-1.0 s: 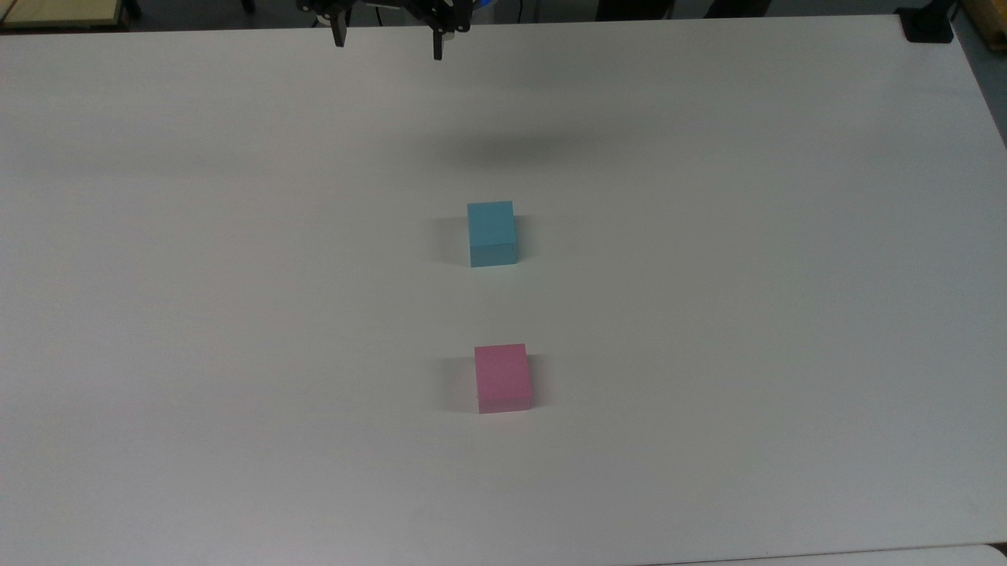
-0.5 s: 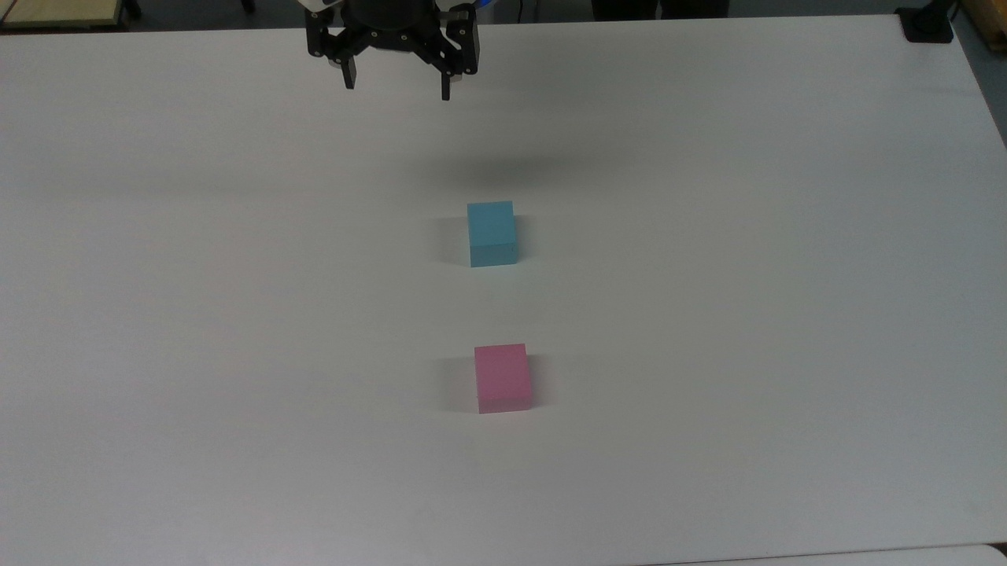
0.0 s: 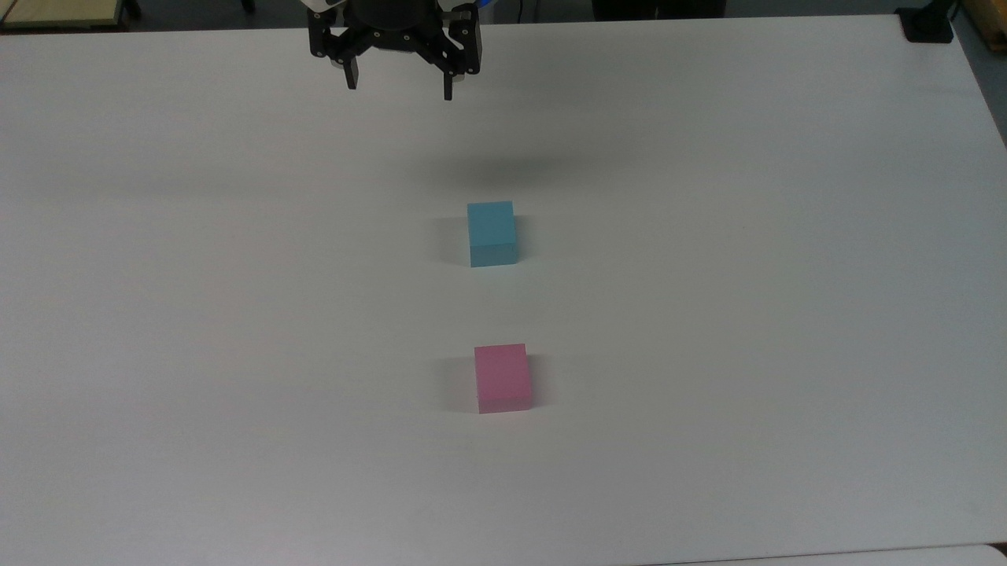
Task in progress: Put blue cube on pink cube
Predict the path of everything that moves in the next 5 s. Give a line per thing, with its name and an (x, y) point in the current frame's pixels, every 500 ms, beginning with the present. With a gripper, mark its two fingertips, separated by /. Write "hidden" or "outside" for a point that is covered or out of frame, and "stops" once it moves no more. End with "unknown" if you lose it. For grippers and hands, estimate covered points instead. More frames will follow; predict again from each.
blue cube: (493, 234) (493, 234) (493, 234) (493, 234) (493, 234) (493, 234) (495, 232) (502, 194) (498, 195) (492, 305) (505, 340)
gripper: (357, 84)/(444, 93) (357, 84)/(444, 93) (393, 99)/(477, 103) (456, 160)/(531, 158) (463, 195)/(531, 192) (463, 231)/(526, 229) (473, 235)/(513, 235) (476, 190)/(522, 190) (474, 184)/(524, 184) (468, 304)/(515, 305) (482, 329)/(529, 330)

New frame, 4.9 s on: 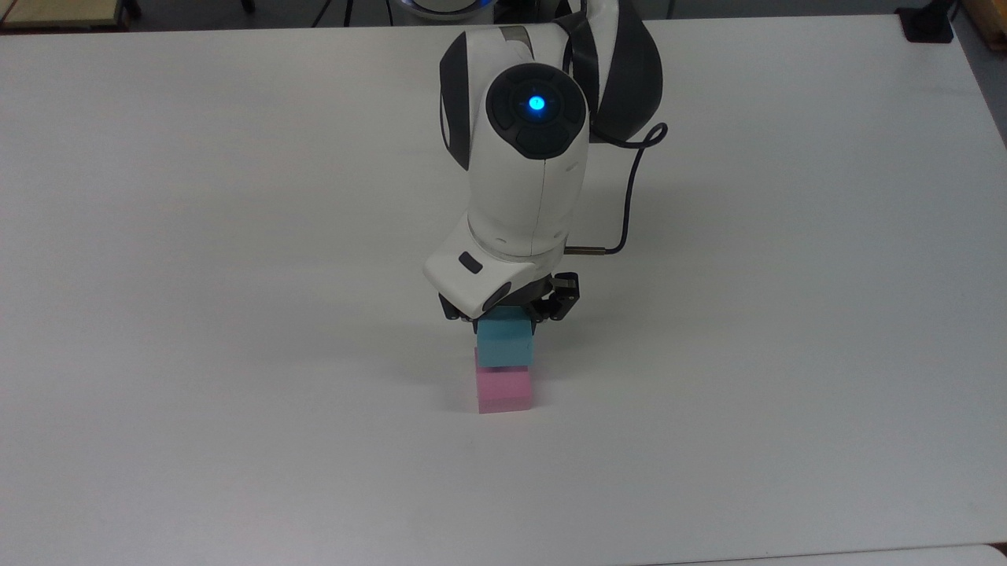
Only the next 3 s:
blue cube: (505, 335) (505, 362) (503, 370) stops
gripper: (480, 326)/(528, 327) (481, 356)/(528, 357) (471, 364)/(540, 365) (476, 363)/(550, 364) (474, 308)/(558, 311) (430, 82)/(520, 92) (402, 52)/(487, 65)

